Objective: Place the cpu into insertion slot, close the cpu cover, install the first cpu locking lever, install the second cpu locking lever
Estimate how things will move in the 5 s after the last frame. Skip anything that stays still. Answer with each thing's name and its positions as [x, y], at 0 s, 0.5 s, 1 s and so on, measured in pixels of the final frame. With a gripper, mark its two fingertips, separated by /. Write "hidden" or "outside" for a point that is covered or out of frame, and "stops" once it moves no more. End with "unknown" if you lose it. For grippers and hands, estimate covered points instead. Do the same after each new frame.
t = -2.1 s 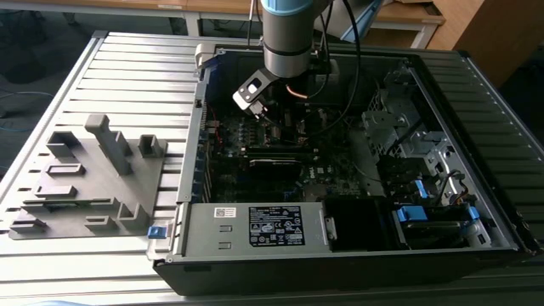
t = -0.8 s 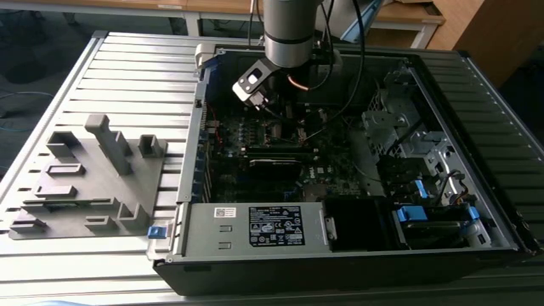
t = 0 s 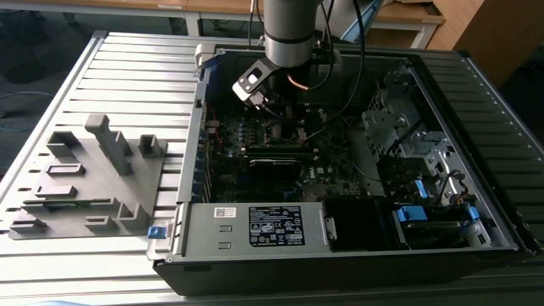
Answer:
gripper: [289, 135]/[287, 117] [288, 133]/[287, 121] [288, 130]/[287, 125] [288, 127]/[288, 127] stops

